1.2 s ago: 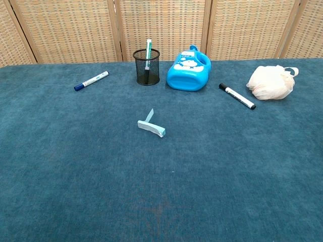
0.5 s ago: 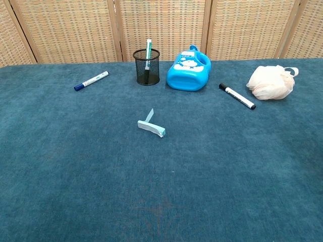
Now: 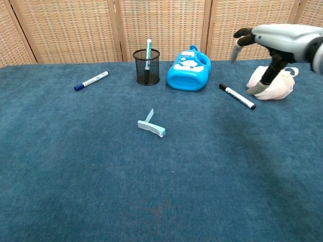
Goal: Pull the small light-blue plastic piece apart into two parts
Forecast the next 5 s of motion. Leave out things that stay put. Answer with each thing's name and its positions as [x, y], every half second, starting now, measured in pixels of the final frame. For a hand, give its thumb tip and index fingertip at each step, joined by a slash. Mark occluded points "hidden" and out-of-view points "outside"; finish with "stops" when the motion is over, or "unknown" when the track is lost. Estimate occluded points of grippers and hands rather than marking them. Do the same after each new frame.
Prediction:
light-blue sticky note pad: [152, 129] [152, 129] [152, 129] [152, 129] hidden [152, 128] [152, 126] [151, 116] [147, 99] [135, 84] [136, 78]
thin light-blue strip: [149, 116] [149, 116] [149, 116] [149, 116] hidden hidden [150, 116] [142, 110] [134, 96] [118, 81] [118, 76]
left robot hand: outside outside outside outside outside outside outside outside outside [32, 66]/[47, 30] [62, 73]/[74, 44]
right robot hand: [247, 92]/[232, 62] [180, 114]/[176, 91] [164, 128]/[164, 108] [162, 135]/[161, 119] [160, 135]/[158, 124] [160, 133]/[159, 125] [161, 130]/[160, 123] [160, 117]/[159, 111] [157, 99]/[155, 93] [144, 82]/[143, 76] [145, 75]/[144, 70]

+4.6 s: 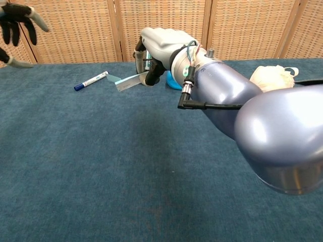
light-blue sticky note pad: [132, 81] [137, 78] [139, 76] [140, 76] [141, 76] [141, 75] [144, 74] [145, 74] [154, 75] [170, 92] [185, 116]
thin light-blue strip: [114, 79] [119, 75] [121, 74] [122, 74] [123, 74] [124, 73] [127, 73] [129, 73] [112, 74] [88, 91] [70, 111]
left robot hand: [32, 66]/[47, 30] [69, 75]/[81, 48] [96, 82]/[105, 61] [105, 86]/[116, 62] [112, 86]/[125, 61] [122, 81]/[129, 68] [126, 76]/[130, 70] [128, 74]/[130, 71] [110, 76]/[112, 72] [73, 83]/[81, 62] [31, 89]/[47, 41]
right robot hand: [141, 78]/[140, 73] [146, 75]/[145, 70] [148, 73]/[147, 68] [149, 73]/[148, 68] [150, 72]/[149, 67] [151, 71]/[150, 66] [153, 71]/[152, 66] [155, 71]/[154, 66] [163, 72]/[162, 67] [172, 87]/[169, 68] [181, 97]/[174, 56]

